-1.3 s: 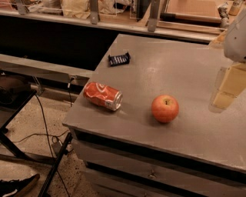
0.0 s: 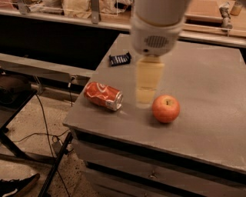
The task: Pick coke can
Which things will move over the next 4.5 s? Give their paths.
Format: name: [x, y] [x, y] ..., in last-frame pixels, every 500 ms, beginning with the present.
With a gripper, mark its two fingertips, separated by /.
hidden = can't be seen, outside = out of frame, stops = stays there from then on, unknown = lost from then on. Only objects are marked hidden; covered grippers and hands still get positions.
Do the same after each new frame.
robot gripper: [143, 106]/[151, 47] [139, 103]/[149, 45] [130, 98]/[147, 45] [115, 95]/[136, 48] [105, 93]/[127, 52] [95, 97]/[120, 58] [87, 103]/[113, 65] [84, 108]/[111, 70] [86, 109]/[107, 79] [90, 108]/[105, 86]

